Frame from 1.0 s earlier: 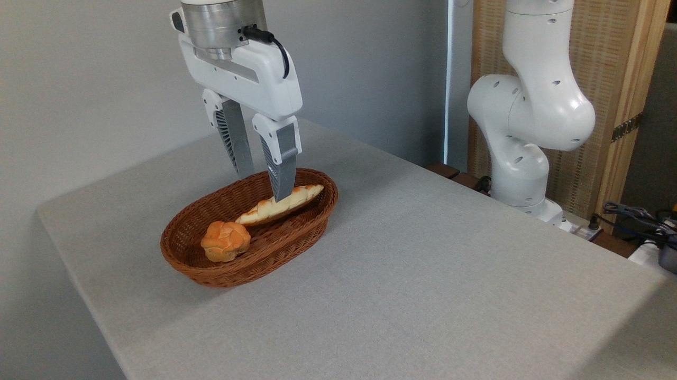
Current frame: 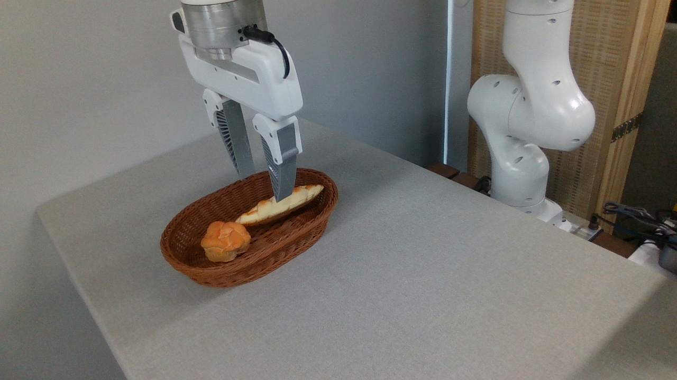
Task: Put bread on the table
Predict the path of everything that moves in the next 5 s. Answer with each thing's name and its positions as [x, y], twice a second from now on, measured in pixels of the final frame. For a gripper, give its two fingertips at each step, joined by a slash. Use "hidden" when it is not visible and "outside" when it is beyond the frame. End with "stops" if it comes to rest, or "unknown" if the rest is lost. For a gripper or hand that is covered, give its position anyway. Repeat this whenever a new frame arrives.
long braided bread: [279, 207] [279, 207] [279, 207] [279, 207] [279, 207] [279, 207] [279, 207] [278, 206] [278, 205] [280, 203] [268, 244]
robot gripper: [244, 178]/[281, 201] [248, 180]/[283, 202] [253, 183]/[284, 205] [260, 189]/[286, 212] [265, 193]/[286, 217] [265, 192]/[286, 217] [272, 200]/[290, 221] [272, 200]/[286, 216] [273, 200]/[283, 212] [274, 198]/[287, 213] [264, 238]/[279, 255]

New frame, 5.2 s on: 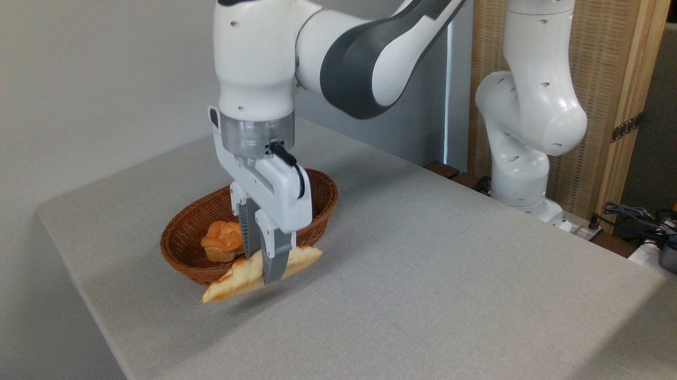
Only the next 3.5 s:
long braided bread: [260, 272] [238, 309] stops
robot gripper: [256, 265]/[272, 283] [253, 271]/[273, 294] [245, 229]/[278, 260] [243, 179]/[279, 205] [243, 174]/[279, 198] [248, 171]/[282, 195] [255, 174]/[290, 196] [256, 176]/[291, 197]

